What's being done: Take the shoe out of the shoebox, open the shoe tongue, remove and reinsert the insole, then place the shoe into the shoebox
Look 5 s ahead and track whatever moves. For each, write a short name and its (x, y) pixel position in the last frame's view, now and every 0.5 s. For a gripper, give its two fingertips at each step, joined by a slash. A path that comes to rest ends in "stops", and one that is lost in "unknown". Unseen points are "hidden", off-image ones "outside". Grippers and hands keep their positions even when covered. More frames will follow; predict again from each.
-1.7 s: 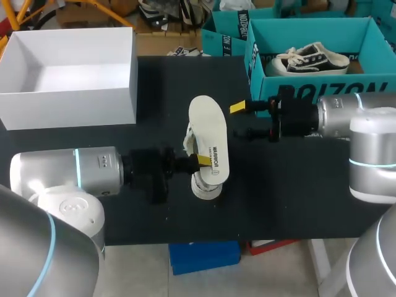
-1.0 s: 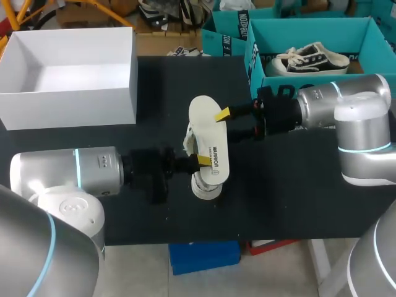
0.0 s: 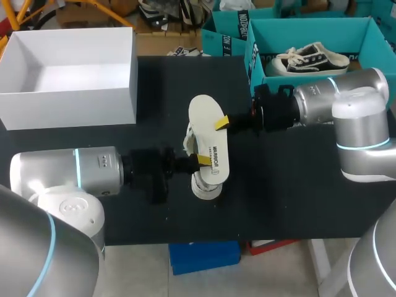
robot's left gripper: (210, 163)/(210, 164) (210, 163)/(210, 163) (207, 155)/(199, 164) (201, 144)/(180, 160) (207, 135)/(181, 148) (211, 136)/(182, 148) (219, 132)/(185, 143) (230, 136)/(194, 145) (236, 135)/(199, 142) (232, 125)/(197, 132) (226, 109)/(192, 116)

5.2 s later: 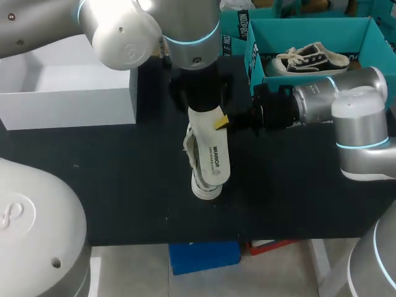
robot's left gripper: (224, 105)/(190, 112) (217, 94)/(184, 101) (218, 91)/(185, 98) (221, 96)/(188, 103) (227, 111)/(192, 118) (230, 137)/(193, 144) (231, 157)/(193, 163) (239, 142)/(203, 153) (217, 126)/(186, 145) (195, 130)/(170, 151) (181, 124)/(166, 147)

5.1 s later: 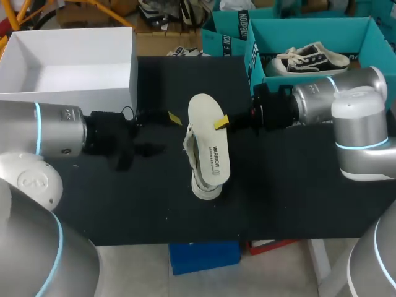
white insole: (210, 138) (210, 138) (210, 138) (210, 138) (210, 138) (210, 138) (210, 139) (209, 143) (199, 158) (189, 174) (185, 185)
robot's left gripper: (180, 124)/(166, 147) (175, 125)/(171, 147) (175, 131)/(176, 154) (180, 124)/(183, 147) (193, 116)/(194, 139) (203, 114)/(203, 133) (208, 122)/(208, 124) (207, 127)/(206, 128) (198, 141)/(198, 143) (188, 156)/(187, 157) (186, 173)/(185, 174)
robot's right gripper: (214, 128)/(214, 128) (214, 128)/(214, 128) (214, 128)/(214, 128) (214, 128)/(214, 128) (214, 128)/(214, 128) (214, 128)/(214, 128) (214, 128)/(214, 128) (215, 120)/(219, 132) (229, 120)/(240, 140) (245, 130)/(261, 151) (258, 145)/(275, 167)

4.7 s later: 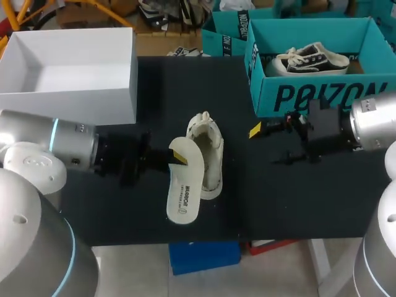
white insole: (185, 179) (184, 188) (184, 194) (187, 187) (195, 182) (201, 176) (200, 174) (199, 176) (200, 177) (205, 175) (210, 170)
robot's left gripper: (186, 163)/(185, 165) (186, 175)/(185, 177) (187, 179)/(186, 180) (190, 172)/(189, 174) (200, 170)/(199, 171) (204, 165)/(203, 166) (207, 160)/(206, 161) (210, 154)/(202, 163) (212, 155)/(200, 169) (205, 163)/(204, 164) (206, 160)/(205, 162)
robot's right gripper: (251, 137)/(267, 158) (262, 149)/(279, 172) (268, 153)/(286, 176) stops

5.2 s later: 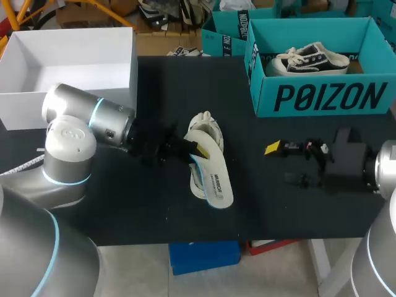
white insole: (210, 168) (207, 169) (208, 164) (212, 158) (216, 156) stops
robot's left gripper: (208, 157)/(207, 159) (206, 154)/(206, 155) (208, 150)/(208, 152) (214, 145)/(214, 146) (218, 141)/(218, 142) (218, 137)/(218, 148) (204, 131)/(205, 155) (199, 147)/(200, 160) (201, 149)/(201, 158) (205, 146)/(206, 154) (210, 149)/(210, 153)
robot's right gripper: (267, 152)/(282, 176) (258, 137)/(269, 159) (238, 128)/(248, 149) (223, 129)/(231, 144) (222, 137)/(224, 141) stops

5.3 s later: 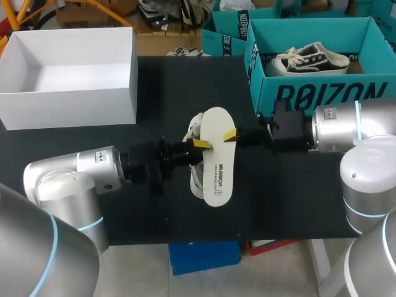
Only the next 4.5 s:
white insole: (218, 156) (219, 156) (216, 160) (205, 169) (195, 176) (193, 181) (196, 182) (200, 179) (202, 174) (203, 170)
robot's left gripper: (209, 147)/(210, 152) (213, 147)/(213, 148) (211, 152)/(211, 153) (198, 165)/(198, 166) (192, 167)/(192, 168) (192, 172)/(191, 173) (193, 174)/(192, 175) (201, 169)/(200, 170) (200, 168)/(199, 169) (200, 162)/(199, 162)
robot's right gripper: (224, 139)/(224, 140) (224, 139)/(225, 140) (226, 134)/(233, 147) (240, 138)/(256, 160) (257, 146)/(275, 168) (264, 152)/(283, 175) (261, 152)/(280, 175) (258, 152)/(278, 175) (253, 152)/(273, 175) (246, 152)/(266, 175)

